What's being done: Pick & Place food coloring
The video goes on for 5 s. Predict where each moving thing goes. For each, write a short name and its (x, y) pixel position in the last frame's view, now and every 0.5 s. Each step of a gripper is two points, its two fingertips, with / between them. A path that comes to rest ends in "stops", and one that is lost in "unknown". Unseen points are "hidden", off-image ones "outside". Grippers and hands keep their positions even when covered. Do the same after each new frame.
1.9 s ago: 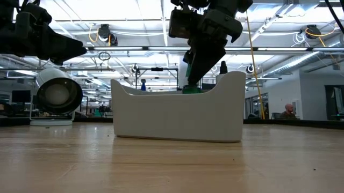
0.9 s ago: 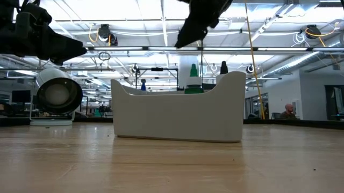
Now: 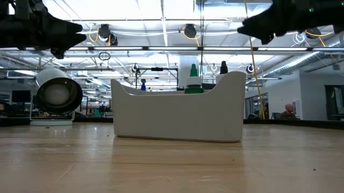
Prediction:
purple food coloring bottle: hidden hidden hidden hidden hidden hidden hidden (136, 27) (157, 47) (167, 74) (170, 85)
robot's left gripper: (87, 36)/(84, 28) (88, 37)/(84, 29) (103, 49)/(108, 45) (119, 95)/(125, 95) (122, 100)/(129, 100) (119, 100)/(126, 102) (126, 95)/(129, 95) (131, 33)/(132, 28) (159, 31)/(159, 26) (168, 59)/(170, 57) (173, 71)/(174, 69)
robot's right gripper: (240, 22)/(237, 28) (258, 30)/(254, 36) (261, 33)/(257, 38) (261, 37)/(256, 43) (261, 40)/(256, 45) stops

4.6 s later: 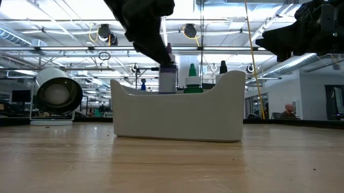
purple food coloring bottle: (168, 79) (171, 87) (173, 94) (176, 100) stops
blue food coloring bottle: (143, 104) (143, 104) (143, 104) (143, 104) (143, 104) (143, 104) hidden hidden (144, 81) (143, 59) (148, 61)
robot's left gripper: (169, 64)/(170, 62) (173, 72)/(174, 69) (178, 89)/(179, 88) (179, 88)/(182, 85) (171, 62)/(176, 55) (141, 77)/(147, 79) (143, 94)/(149, 96) (142, 95)/(149, 97) (145, 92)/(147, 92) (142, 39)/(143, 35) (150, 41)/(150, 36)

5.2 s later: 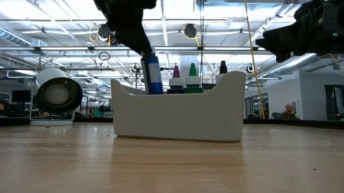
blue food coloring bottle: (152, 72) (152, 94) (154, 100) stops
robot's left gripper: (152, 55)/(154, 52) (153, 79)/(155, 77) (155, 85)/(157, 84) (155, 86)/(160, 82) (148, 29)/(149, 17) (98, 47)/(90, 35) (85, 52)/(74, 41) (86, 53)/(71, 42) stops
robot's right gripper: (261, 41)/(256, 47) (261, 41)/(256, 47) (261, 41)/(256, 47) (261, 41)/(256, 47) (261, 41)/(256, 46) (266, 30)/(259, 38) (269, 29)/(262, 37) (269, 44)/(262, 50) (269, 48)/(262, 55) stops

